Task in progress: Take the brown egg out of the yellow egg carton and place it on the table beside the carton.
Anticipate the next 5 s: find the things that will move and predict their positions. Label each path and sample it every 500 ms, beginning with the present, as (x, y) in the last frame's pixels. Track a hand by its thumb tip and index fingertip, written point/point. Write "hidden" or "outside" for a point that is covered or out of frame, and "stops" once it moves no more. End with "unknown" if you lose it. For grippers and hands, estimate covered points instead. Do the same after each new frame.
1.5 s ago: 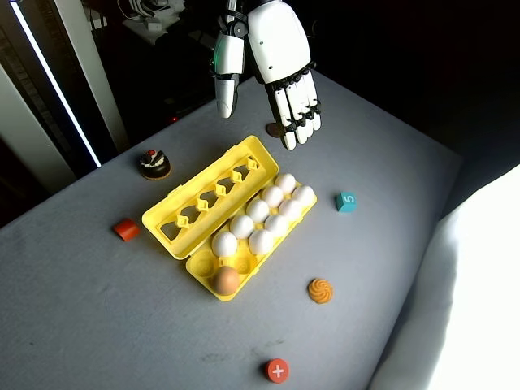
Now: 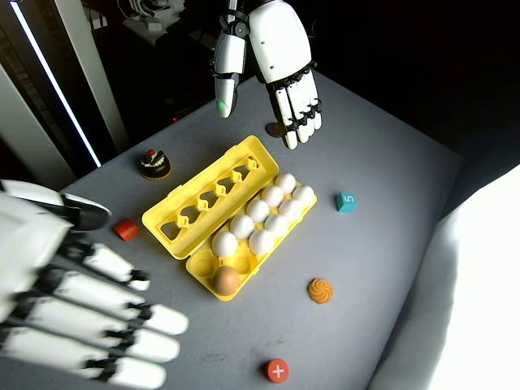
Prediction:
left white robot hand: (107, 215)/(145, 283) (149, 235)/(182, 283) (191, 254)/(218, 283) (203, 258)/(230, 280) (218, 258)/(243, 281) (220, 261)/(244, 283) (219, 264)/(244, 283) (218, 268)/(245, 284) (220, 267)/(249, 279) (225, 264)/(256, 275) (207, 284)/(241, 296)

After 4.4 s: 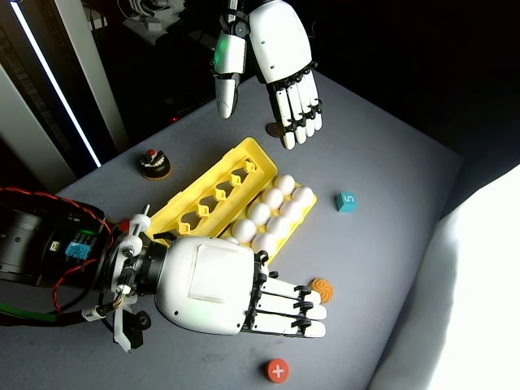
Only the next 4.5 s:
left white robot hand: (227, 260)/(258, 271) (213, 278)/(248, 289) (184, 309)/(215, 324) (189, 318)/(219, 333) (190, 315)/(221, 330) (188, 312)/(219, 331) (191, 311)/(216, 336) (189, 308)/(212, 336) (164, 312)/(196, 369) (80, 315)/(86, 383)

